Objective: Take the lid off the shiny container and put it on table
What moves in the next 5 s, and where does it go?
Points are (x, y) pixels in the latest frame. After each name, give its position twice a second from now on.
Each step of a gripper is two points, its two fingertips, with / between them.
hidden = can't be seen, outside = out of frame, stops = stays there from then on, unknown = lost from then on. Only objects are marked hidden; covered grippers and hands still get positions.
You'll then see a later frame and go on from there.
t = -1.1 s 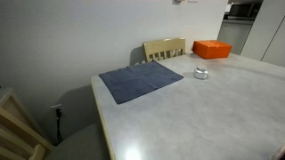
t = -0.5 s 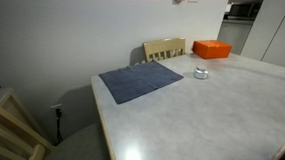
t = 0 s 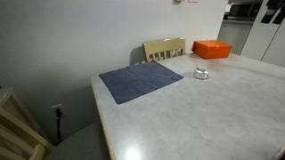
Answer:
gripper: (274, 22)/(265, 22) (230, 36)/(220, 37) (215, 43)/(205, 44) (212, 54)/(202, 56) (208, 62)/(199, 64) (207, 63)/(198, 66) (207, 64)/(198, 67) (207, 64)/(198, 67) (209, 65)/(199, 69) (208, 67)/(198, 71) (206, 66)/(196, 70)

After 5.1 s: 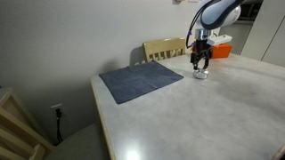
shiny silver lid: (202, 68) (201, 68) (201, 67) (208, 61) (218, 60) (217, 64) (212, 67) (210, 70) stops
gripper: (206, 66)/(196, 70) (204, 68)/(197, 71) (204, 66)/(197, 70) (211, 59)/(203, 62) (223, 61)/(214, 63) (221, 64)/(213, 65) (216, 67)/(208, 69) (214, 69)/(206, 70) (213, 70)/(205, 71) (214, 68)/(203, 70) (221, 61)/(208, 65)

